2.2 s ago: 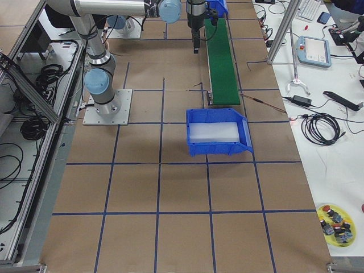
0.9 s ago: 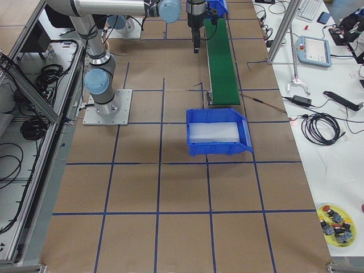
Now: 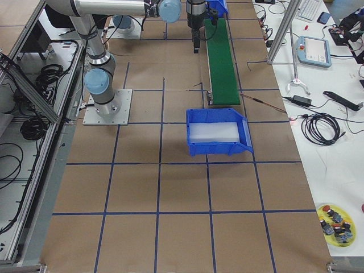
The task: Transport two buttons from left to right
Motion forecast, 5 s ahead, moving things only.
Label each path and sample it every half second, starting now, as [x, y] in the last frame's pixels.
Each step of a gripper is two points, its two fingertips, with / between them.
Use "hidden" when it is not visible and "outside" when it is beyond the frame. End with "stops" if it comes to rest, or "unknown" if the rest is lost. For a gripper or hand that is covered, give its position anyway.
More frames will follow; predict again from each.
robot's left gripper: outside outside outside outside outside outside [197, 1]/[197, 6] [197, 3]/[197, 9] [197, 4]/[198, 9] [199, 4]/[199, 6] outside

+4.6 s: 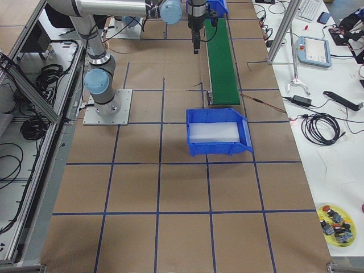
robot's left gripper: [199, 3]/[199, 5] outside outside outside [215, 0]/[216, 3] [218, 17]/[219, 20] [218, 25]/[219, 28] [218, 25]/[218, 29] [219, 18]/[221, 25] [217, 3]/[219, 11] outside

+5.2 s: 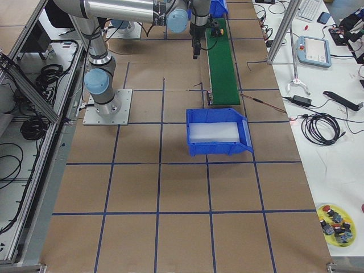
yellow-capped push button: [218, 32] [218, 34] [219, 36] [219, 39] [219, 41] [219, 43] [220, 45] [220, 47] [220, 50] [221, 52] [221, 54]
robot's left gripper: outside outside outside outside outside/[209, 2] [208, 1]/[209, 7] [208, 3]/[209, 8] [209, 4]/[209, 7] outside outside outside
robot's right gripper: [194, 47]/[195, 58] [193, 47]/[195, 58] [194, 46]/[195, 58] [194, 46]/[195, 58] [194, 46]/[195, 58] [194, 46]/[195, 58] [194, 47]/[195, 58] [194, 48]/[195, 59] [202, 52]/[203, 63] [206, 58]/[207, 69] [210, 60]/[211, 72]

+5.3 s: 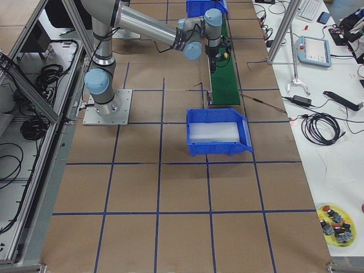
yellow-capped push button: [221, 56] [222, 58] [222, 60] [223, 63] [223, 65] [224, 68] [224, 71] [224, 73] [225, 76] [226, 83] [228, 91]
robot's left gripper: outside/[214, 1] [213, 11]/[214, 14] [215, 21]/[216, 24] [217, 21]/[217, 24] [217, 14]/[219, 21] outside/[219, 6] outside outside stops
robot's right gripper: [211, 61]/[212, 73] [212, 63]/[213, 74] [217, 62]/[218, 74] [218, 61]/[219, 72] [218, 61]/[219, 72] [218, 62]/[219, 73] [218, 64]/[218, 75] [220, 69]/[220, 80] [220, 73]/[220, 81] [224, 72]/[224, 77] [226, 76]/[227, 82]

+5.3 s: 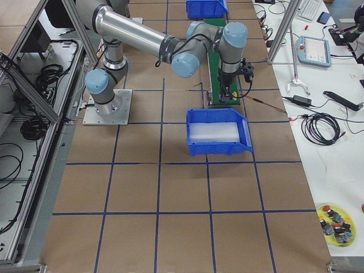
yellow-capped push button: [229, 96] [220, 109] [212, 122] [206, 131] [204, 133] stops
red-capped push button: hidden hidden hidden [222, 44] [222, 46] [223, 48] [223, 51] [224, 52] hidden [224, 58] [225, 60]
robot's right gripper: [222, 95]/[222, 102] [215, 117]/[217, 124] [206, 124]/[208, 131] [199, 130]/[200, 136] [198, 132]/[199, 138] [201, 127]/[202, 142] [209, 121]/[212, 136] [224, 100]/[229, 115] [222, 73]/[224, 86] [218, 57]/[219, 70] [216, 55]/[217, 67]

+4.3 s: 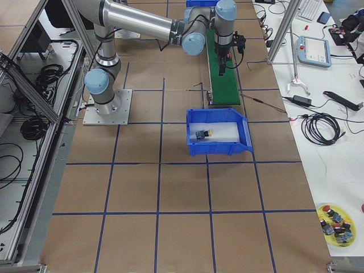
red-capped push button: [224, 57] [224, 59] [225, 62] [225, 64] [226, 67] [226, 69] [226, 71] [227, 74] [227, 74] [228, 75] [229, 80]
robot's right gripper: [220, 63]/[221, 76] [216, 54]/[217, 66] [217, 55]/[219, 67] [221, 57]/[223, 69] [224, 59]/[226, 70] [222, 61]/[224, 72] [220, 65]/[222, 76] [223, 70]/[224, 81] [224, 75]/[225, 82] [223, 77]/[224, 82] [226, 75]/[226, 81]

